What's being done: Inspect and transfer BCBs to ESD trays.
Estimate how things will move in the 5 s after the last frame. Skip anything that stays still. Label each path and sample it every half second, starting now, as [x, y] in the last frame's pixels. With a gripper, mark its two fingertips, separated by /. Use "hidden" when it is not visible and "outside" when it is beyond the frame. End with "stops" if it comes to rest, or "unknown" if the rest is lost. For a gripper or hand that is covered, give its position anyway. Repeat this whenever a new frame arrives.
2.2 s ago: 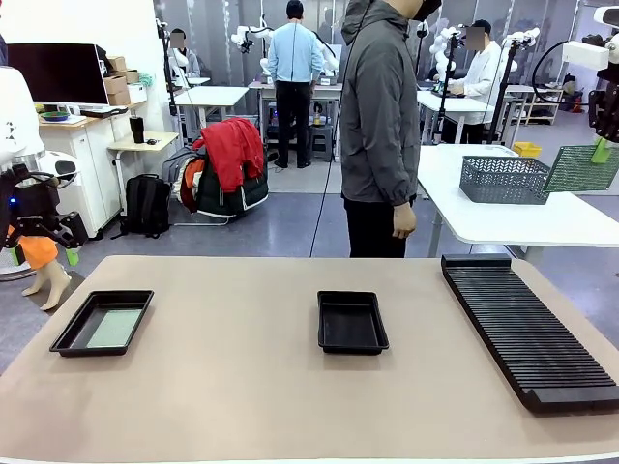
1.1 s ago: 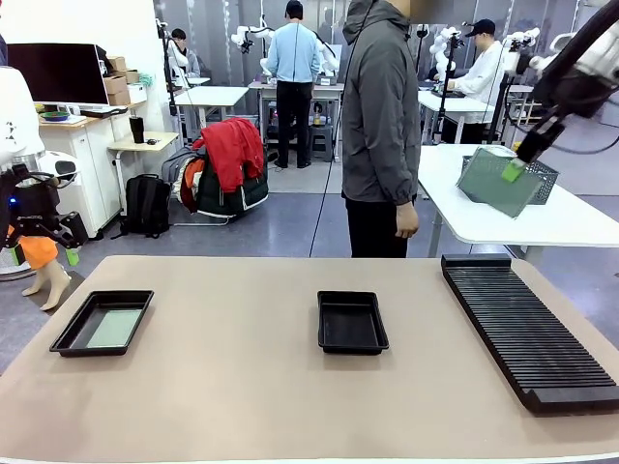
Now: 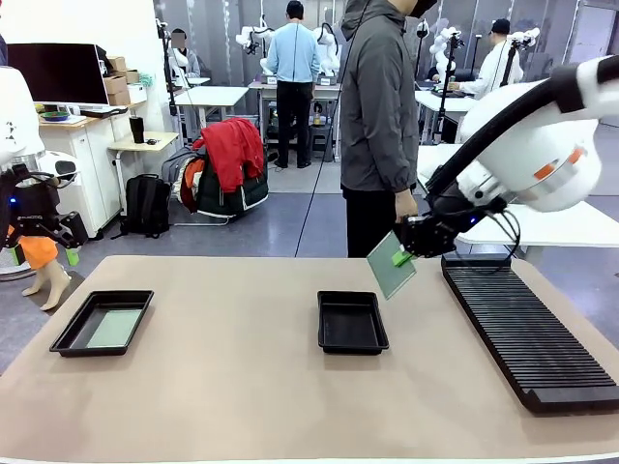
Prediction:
green circuit board: [392, 265] [370, 286] [350, 304] [344, 311] [343, 316] [344, 317] [345, 318] [345, 320] [348, 328] stops
robot's right gripper: [396, 264]/[395, 264] [368, 288]/[368, 288] [353, 304]/[352, 303] [347, 312]/[347, 311] [347, 316]/[347, 316] [347, 316]/[347, 316] [354, 322]/[342, 312] [366, 318]/[336, 302] [394, 306]/[353, 298] [401, 301]/[359, 294] [401, 301]/[359, 294]

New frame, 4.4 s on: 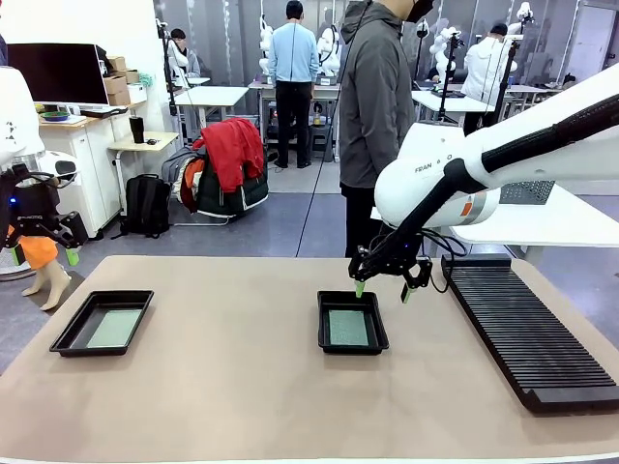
robot's left gripper: [72, 264]/[24, 263] [72, 264]/[24, 263] [72, 264]/[24, 263] [72, 264]/[24, 263] [72, 264]/[24, 263] [83, 260]/[36, 259] [126, 258]/[77, 260] [179, 265]/[131, 268] [226, 274]/[177, 278] [278, 280]/[230, 284] [315, 287]/[270, 290]
robot's right gripper: [401, 301]/[359, 295] [401, 301]/[359, 294] [401, 301]/[359, 294] [401, 301]/[359, 294] [401, 301]/[359, 294] [407, 300]/[366, 290] [430, 295]/[391, 278] [445, 298]/[412, 277] [456, 301]/[427, 279] stops

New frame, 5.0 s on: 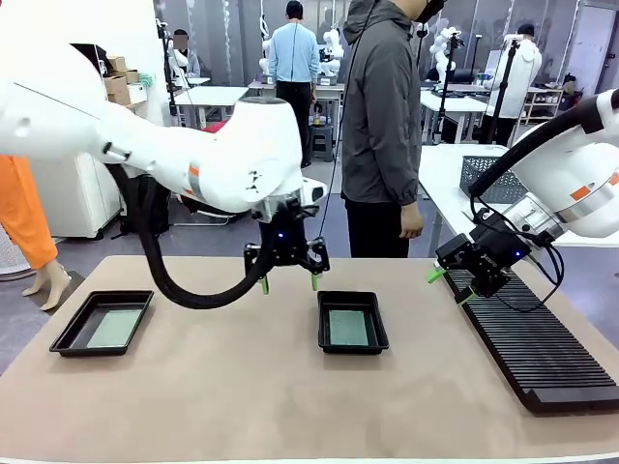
robot's left gripper: [315, 287]/[270, 290] [334, 299]/[291, 299] [340, 310]/[299, 309] [337, 315]/[298, 314] [337, 316]/[298, 315] [336, 317]/[300, 316] [331, 319]/[306, 319] [327, 320]/[313, 320] [322, 319]/[319, 319] stops

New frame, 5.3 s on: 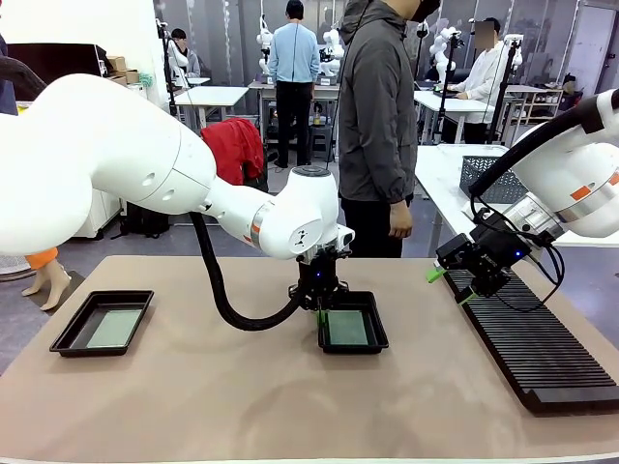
green circuit board: [347, 328] [343, 322] [327, 316] [308, 310] [288, 304] [252, 305] [218, 310] [203, 315] [198, 321] [194, 326] [194, 326]
black plastic tray: [351, 323] [346, 318] [329, 312] [308, 305] [288, 298] [249, 300] [215, 305] [199, 310] [194, 316] [190, 321] [190, 321]
robot's left gripper: [322, 319]/[321, 319] [320, 313]/[318, 313] [315, 305]/[313, 306] [302, 298]/[300, 299] [264, 294]/[263, 294] [221, 296]/[220, 297] [190, 303]/[189, 303] [176, 307]/[175, 307] [171, 315]/[169, 316] [169, 317]/[168, 318] [173, 317]/[165, 319]

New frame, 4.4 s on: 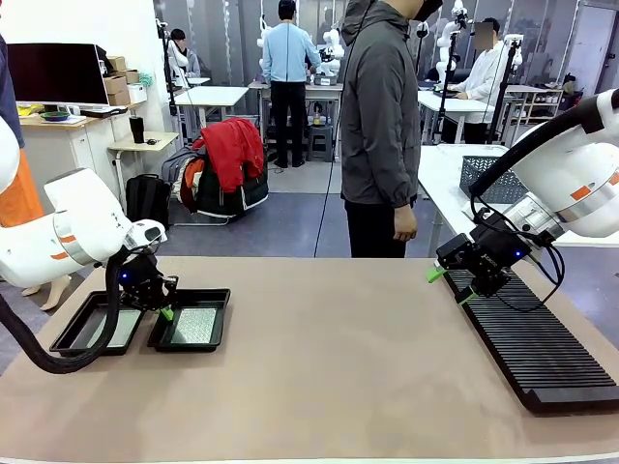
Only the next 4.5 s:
robot's left gripper: [169, 317]/[168, 318] [171, 317]/[167, 318] [179, 311]/[156, 316] [179, 295]/[142, 300] [164, 286]/[121, 288] stops

